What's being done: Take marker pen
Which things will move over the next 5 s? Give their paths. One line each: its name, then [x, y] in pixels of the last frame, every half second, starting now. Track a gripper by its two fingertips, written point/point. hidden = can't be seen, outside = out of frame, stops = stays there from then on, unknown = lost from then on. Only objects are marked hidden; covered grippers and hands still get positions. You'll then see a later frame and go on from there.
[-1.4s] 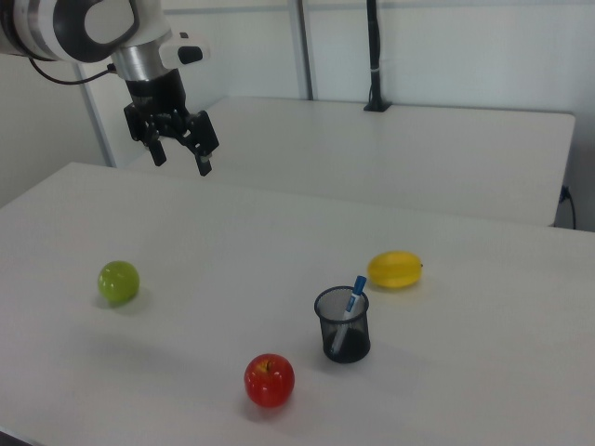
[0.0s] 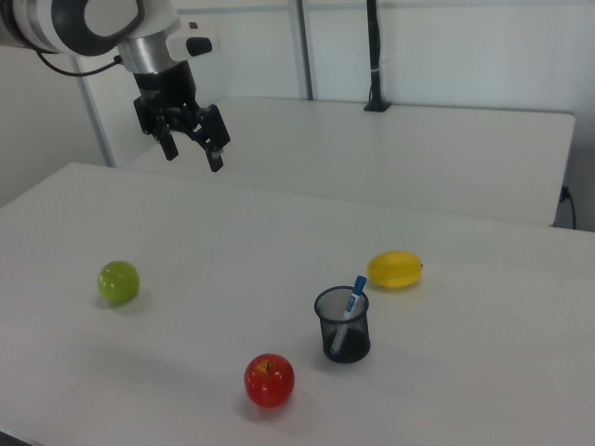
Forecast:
blue and white marker pen: [349, 314] [349, 314] [349, 314] [349, 314] [349, 314] [349, 314] [349, 292] [349, 266] [290, 243] [221, 236] [184, 266]
gripper: [219, 170]/[178, 161] [267, 178]/[227, 166] [336, 215]/[301, 202] [374, 247]/[345, 235] [385, 271]/[357, 259] [384, 293]/[358, 282] [371, 291]/[365, 288] [372, 256]/[366, 253] [322, 199]/[315, 197] [231, 207]/[225, 205] [195, 244]/[188, 242]

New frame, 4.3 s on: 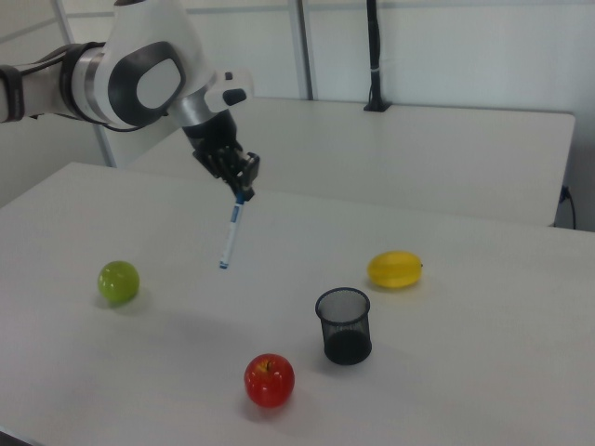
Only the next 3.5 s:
blue and white marker pen: [233, 227] [196, 257] [168, 281] [176, 284] [179, 288] [181, 292] stops
gripper: [252, 200]/[245, 198] [204, 230]/[197, 228] [186, 262]/[180, 260] [195, 262]/[188, 260] [206, 257]/[177, 248] [198, 223]/[161, 214] [178, 191]/[139, 179] [181, 181]/[140, 168]

